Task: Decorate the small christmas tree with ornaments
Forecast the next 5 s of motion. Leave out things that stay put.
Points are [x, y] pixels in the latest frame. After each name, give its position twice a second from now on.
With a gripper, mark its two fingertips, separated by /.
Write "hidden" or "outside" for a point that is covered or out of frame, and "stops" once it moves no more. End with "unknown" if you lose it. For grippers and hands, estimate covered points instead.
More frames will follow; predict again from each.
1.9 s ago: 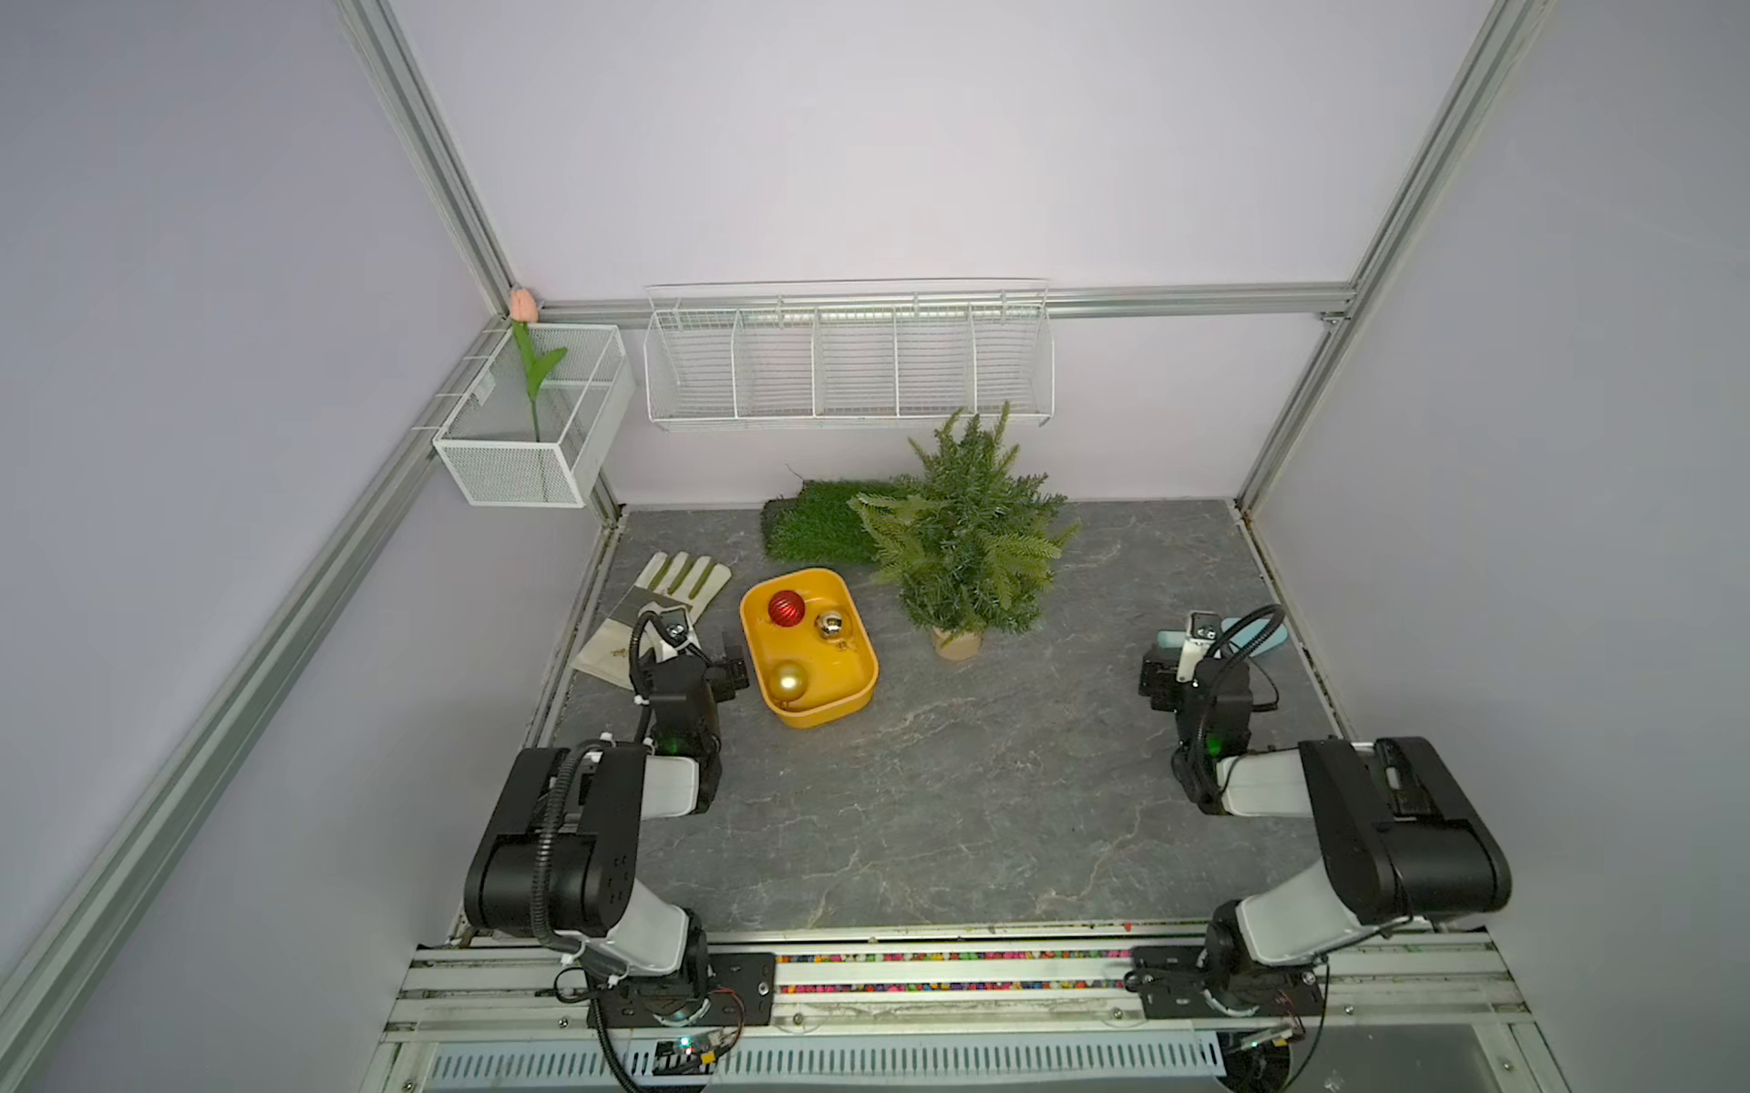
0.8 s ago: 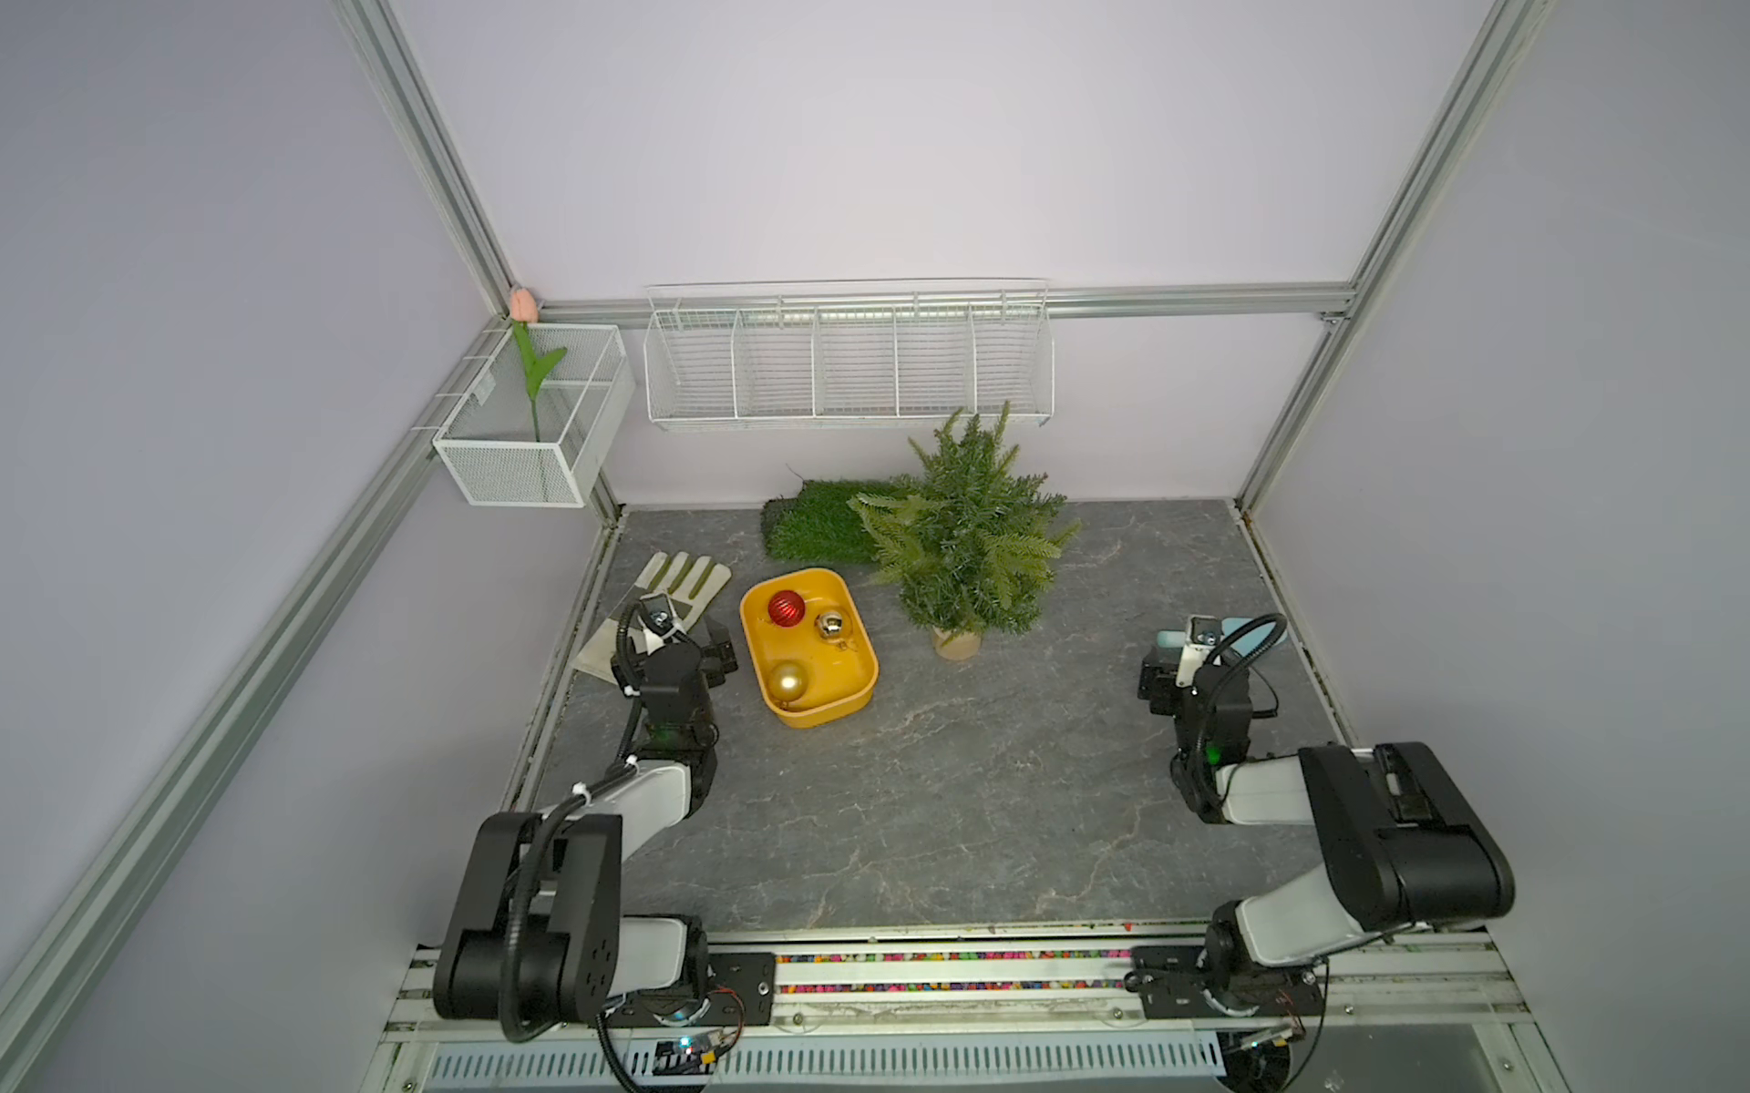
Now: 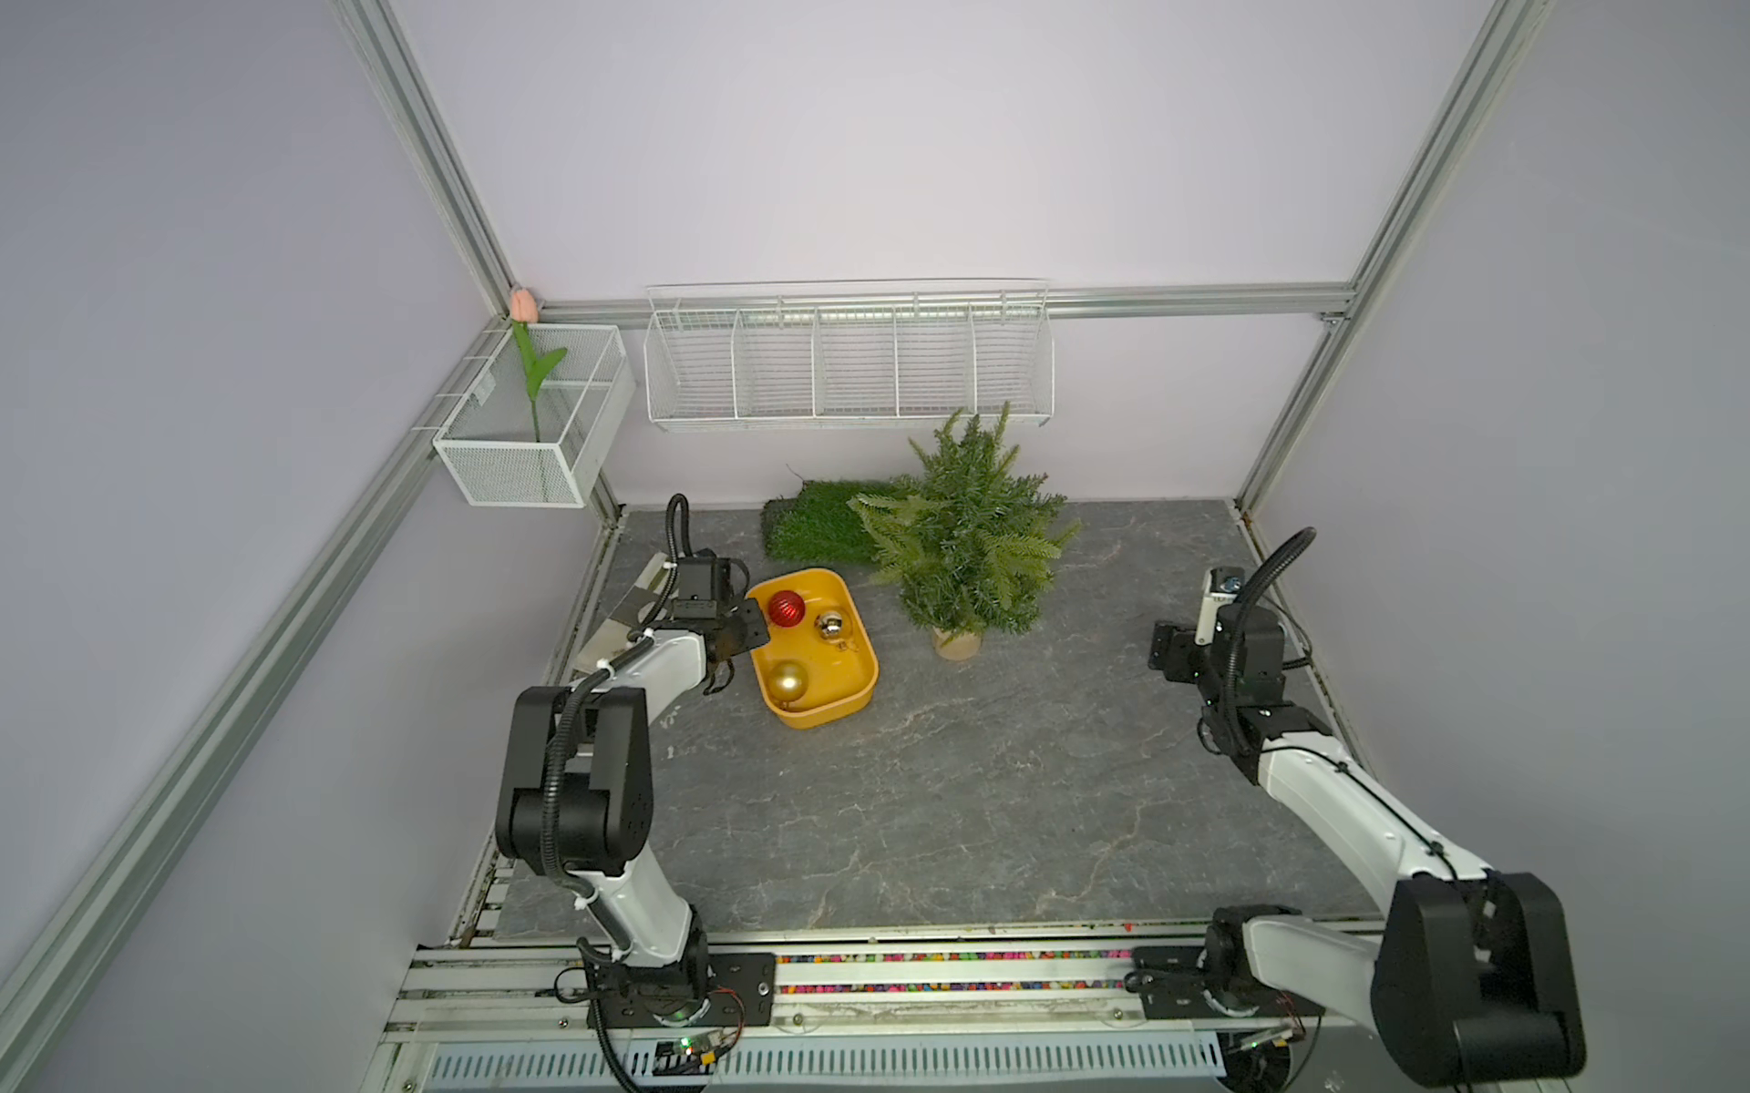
yellow plastic tray: [809, 648] [817, 660] [878, 724] [940, 763] [970, 779] stops
red ball ornament: [785, 607] [803, 619] [861, 669] [912, 710] [937, 725] stops
gold ball ornament: [787, 680] [793, 688] [850, 751] [923, 816] [955, 843] [957, 844] [957, 844] hidden hidden hidden hidden
silver ball ornament: [831, 626] [844, 633] [911, 700] [967, 735] [993, 750] [995, 751] hidden hidden hidden hidden hidden
robot's left gripper: [734, 630]/[760, 621] [761, 643]/[767, 641] [829, 685]/[834, 685] [896, 743]/[901, 743] [907, 749]/[912, 748] [882, 738]/[920, 732] [821, 716]/[867, 707] [785, 727]/[835, 717] [785, 732]/[836, 723] [787, 734]/[837, 725] [800, 711]/[852, 706]
robot's right gripper: [1167, 619]/[1233, 628] [1172, 626]/[1240, 635] [1173, 625]/[1243, 636] [1168, 634]/[1240, 648] [1148, 647]/[1219, 659] [1081, 685]/[1143, 679] [970, 759]/[1020, 734] [925, 851]/[973, 824] [931, 839]/[971, 817] [932, 848]/[970, 825] [953, 797]/[985, 776]

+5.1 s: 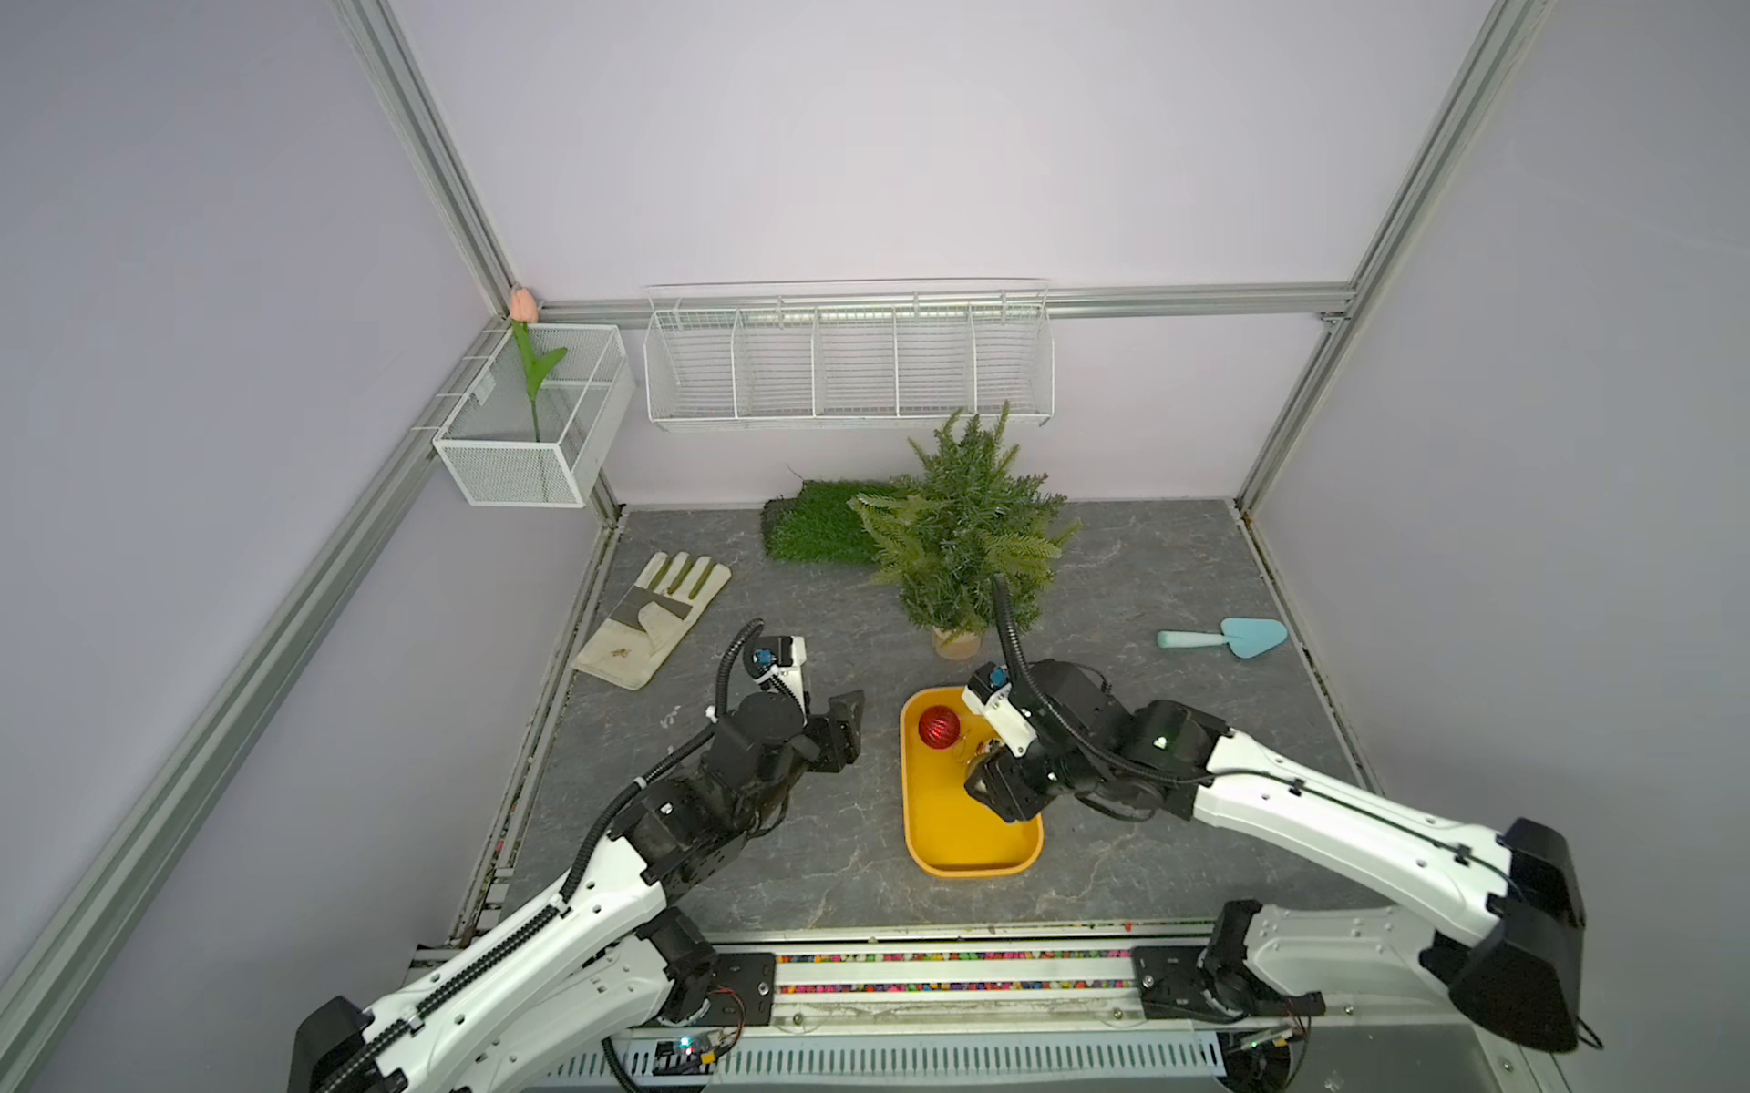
gold ball ornament: hidden [1028, 729] [1052, 695] [1078, 647] [1091, 610] [1097, 585] [1091, 555] [1083, 574] stops
robot's left gripper: [807, 695]/[860, 695] [841, 651]/[890, 675] [856, 616]/[908, 658] [913, 606]/[951, 651] [953, 570]/[984, 627] [987, 540]/[1011, 597] [964, 571]/[991, 629] [944, 586]/[974, 642] stops
robot's right gripper: [963, 781]/[994, 757] [1024, 737]/[1051, 696] [1035, 719]/[1055, 672] [1071, 663]/[1097, 618] [1087, 612]/[1117, 570] [1090, 595]/[1118, 555] [1081, 571]/[1104, 528] [1075, 594]/[1091, 548] stops

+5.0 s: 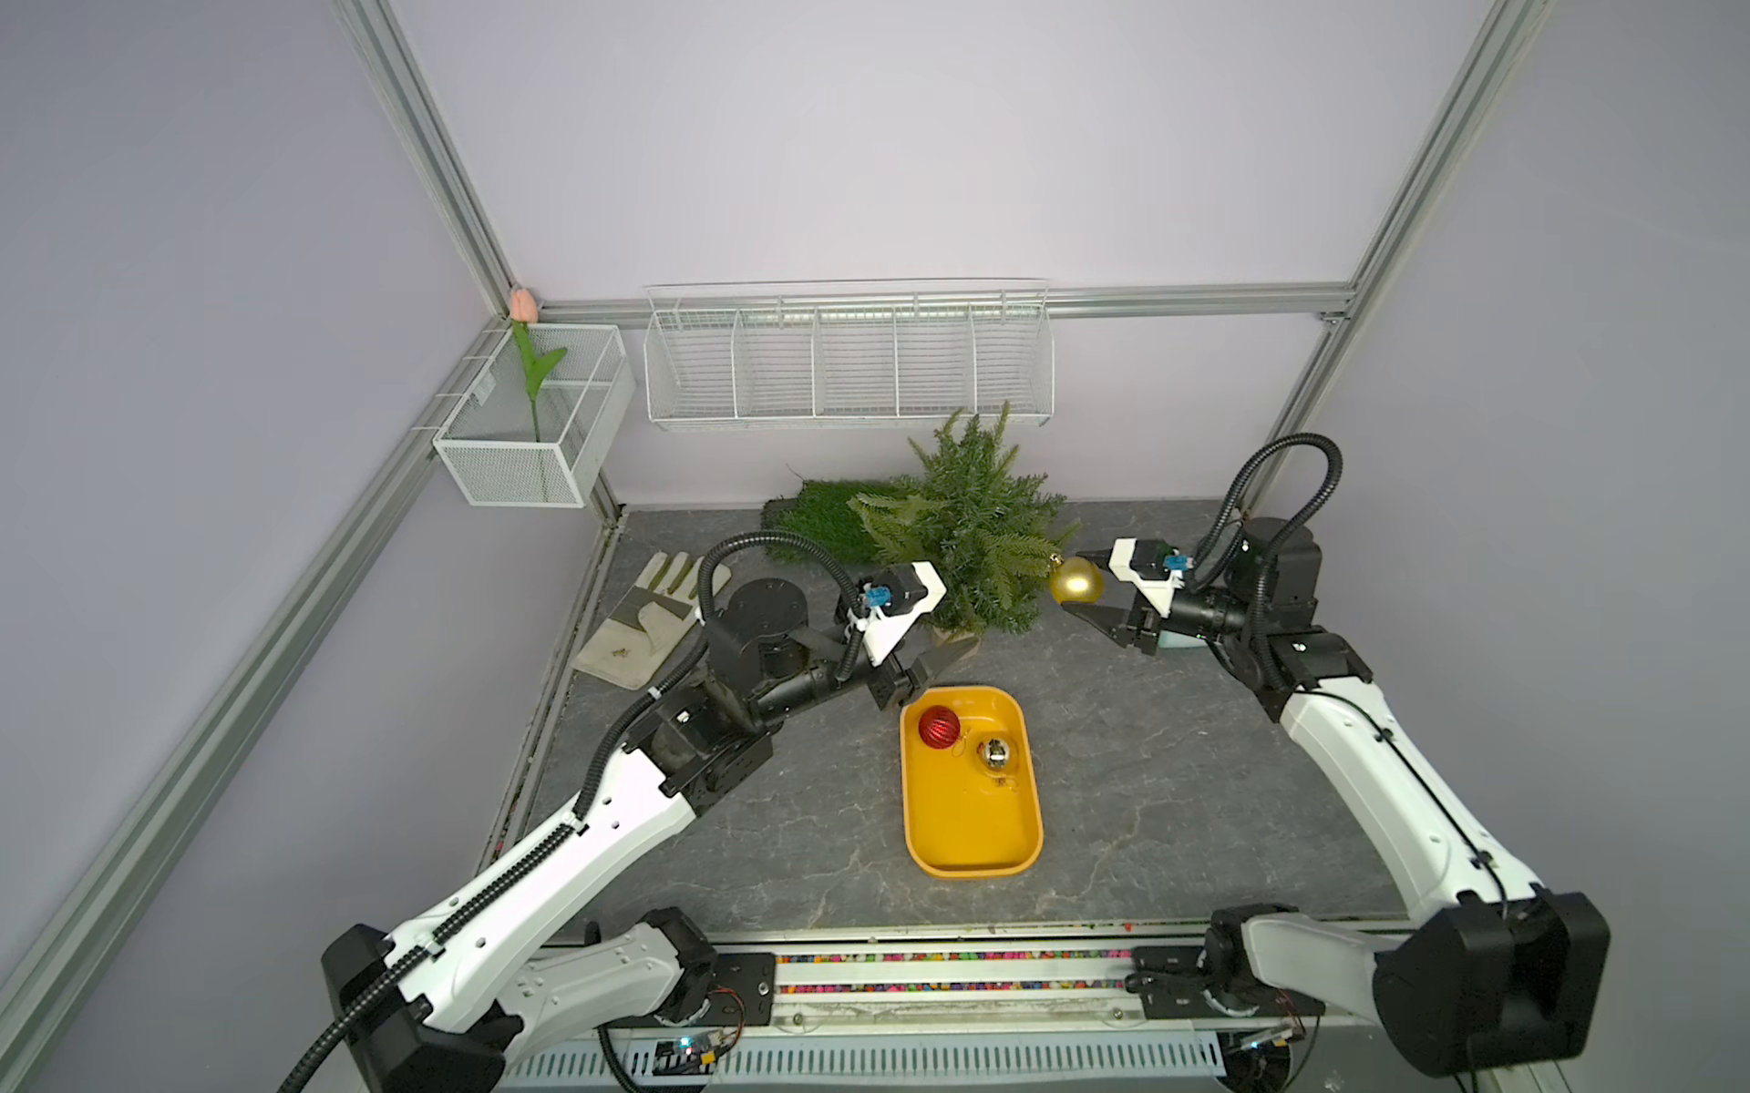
robot's left gripper: [941, 585]/[973, 639] [1028, 523]/[1061, 559] [1039, 565]/[1065, 587] [1044, 573]/[1066, 589] [1009, 550]/[1036, 562] [1036, 555]/[1054, 566] [1026, 549]/[1048, 560] [1039, 557]/[1054, 564] stops

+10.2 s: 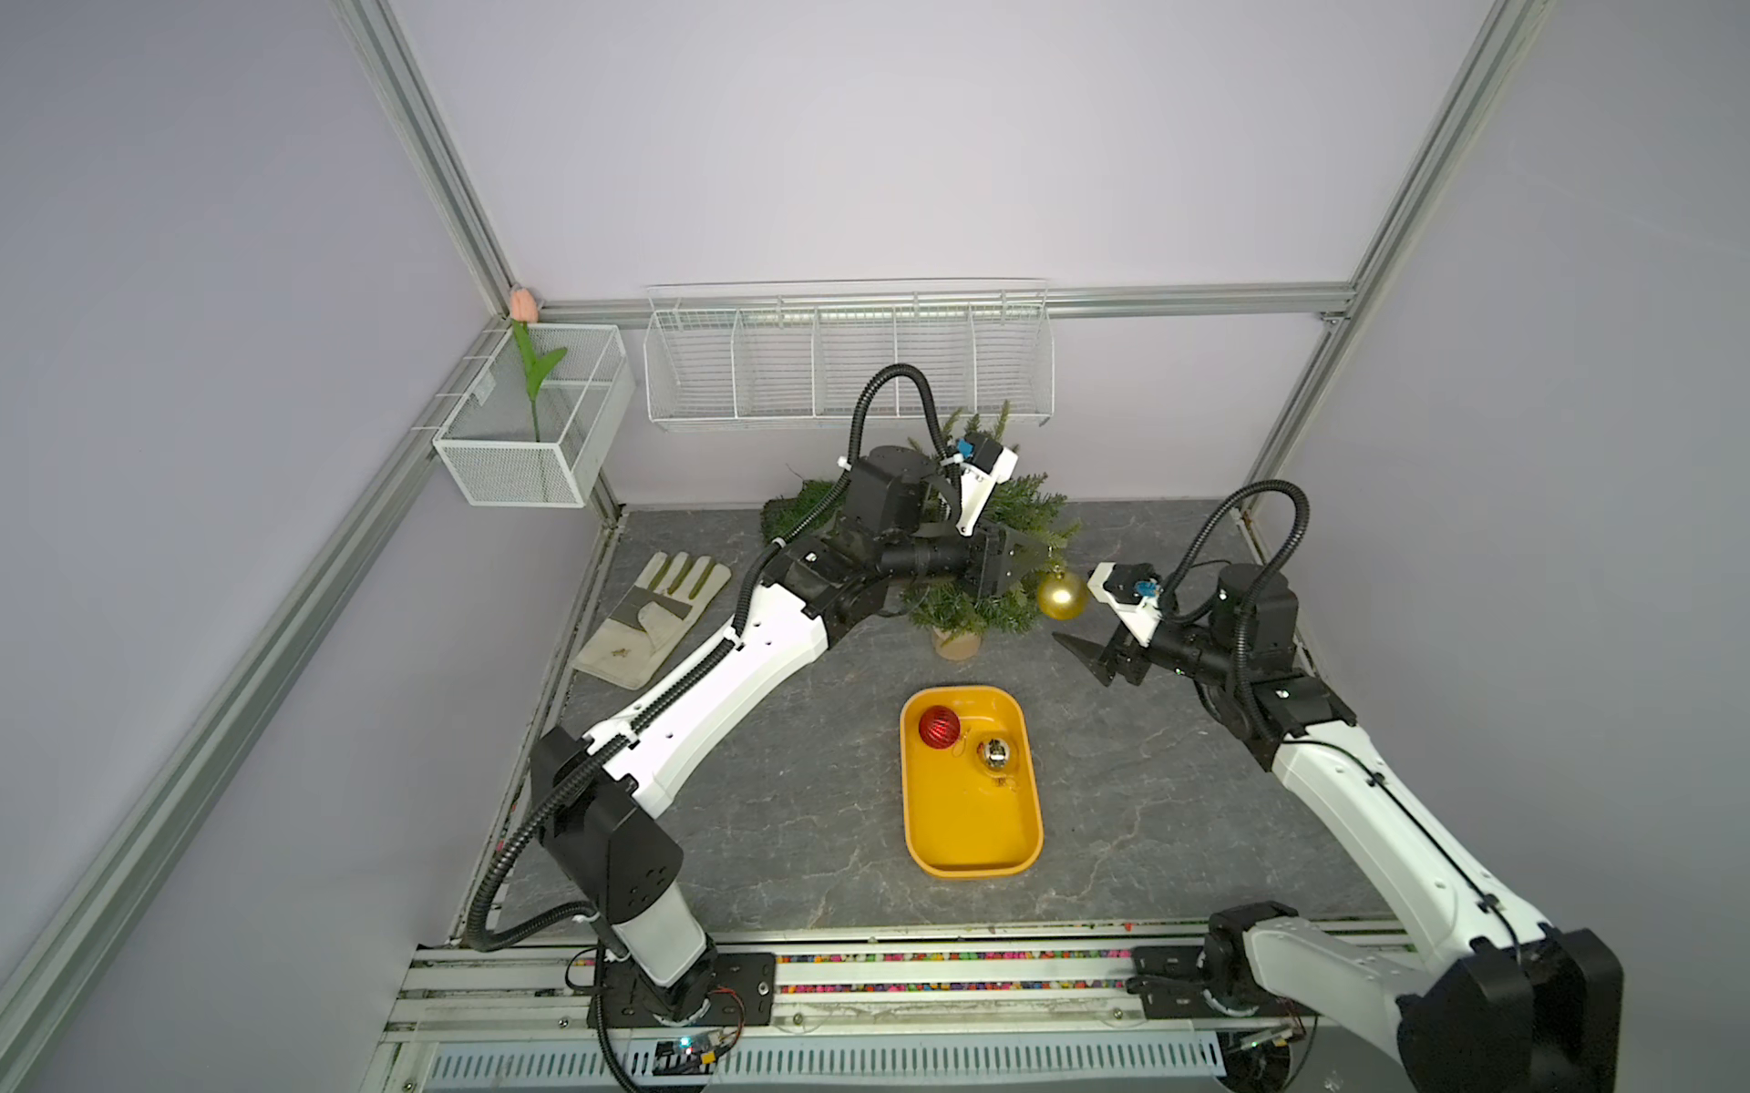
silver ball ornament: [995, 754] [995, 754] [995, 754] [995, 754] hidden hidden hidden hidden hidden [856, 566] [843, 527]
robot's left gripper: [1025, 541]/[1048, 553] [982, 548]/[1010, 562] [961, 663]/[987, 681] [967, 742]/[1004, 751] [979, 743]/[1020, 741] [984, 750]/[1025, 747] [975, 761]/[1019, 758] [972, 762]/[1016, 761] [963, 690]/[1006, 688] [863, 586]/[894, 574] [829, 522]/[857, 516]
robot's right gripper: [1057, 629]/[1095, 572] [1060, 643]/[1101, 587] [1059, 681]/[1104, 647] [1116, 666]/[1168, 650] [1113, 669]/[1164, 652] [1113, 672]/[1164, 653] [1113, 674]/[1163, 654] [1115, 675]/[1165, 656] [1108, 681]/[1161, 658] [1082, 664]/[1121, 628] [1058, 623]/[1095, 584]

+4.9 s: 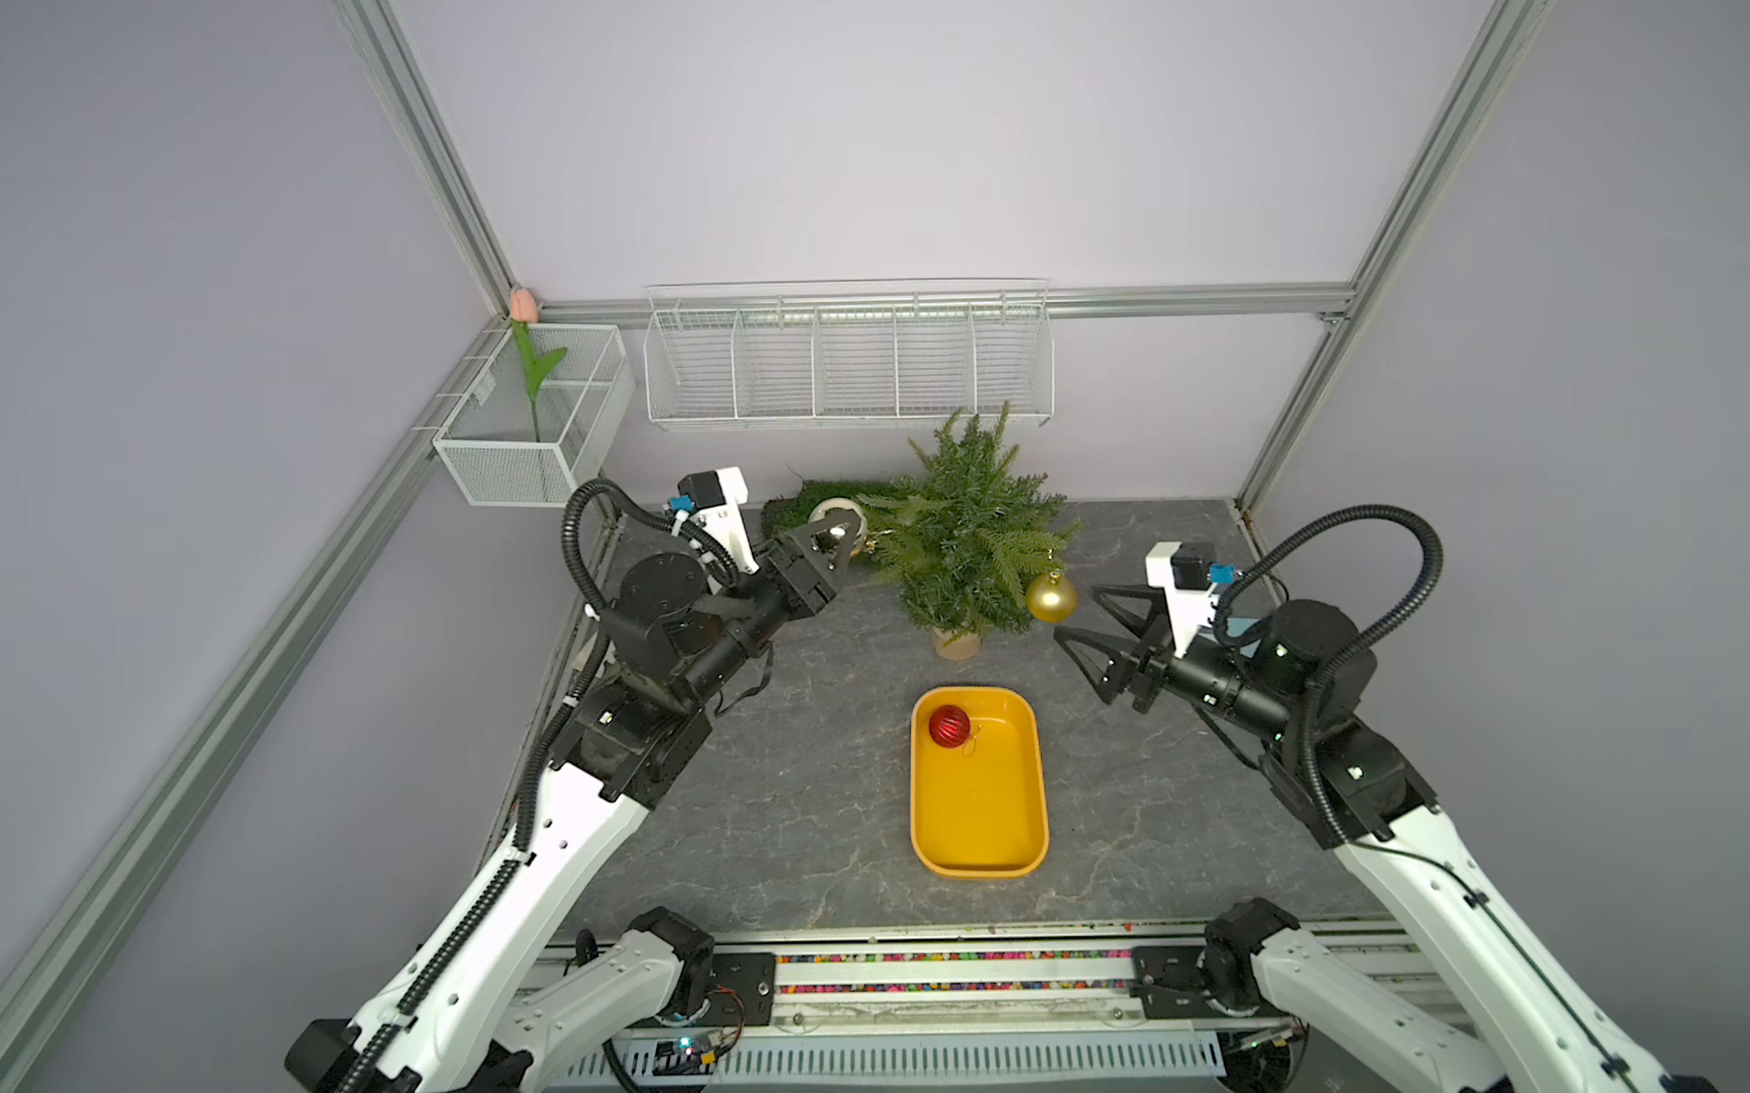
silver ball ornament: [839, 527] [867, 523] [877, 534] [876, 533] [877, 530] [876, 531] [877, 534] [875, 525] [870, 525] [870, 558] [885, 558]
robot's left gripper: [825, 528]/[853, 518] [849, 505]/[884, 533] [856, 516]/[896, 555] [860, 516]/[899, 551] [858, 515]/[897, 548] [861, 518]/[899, 552] [861, 521]/[898, 553] [857, 512]/[895, 544] [853, 511]/[891, 540] [851, 522]/[899, 559] [853, 531]/[908, 577]
robot's right gripper: [1062, 628]/[1099, 589] [1047, 604]/[1084, 565] stops

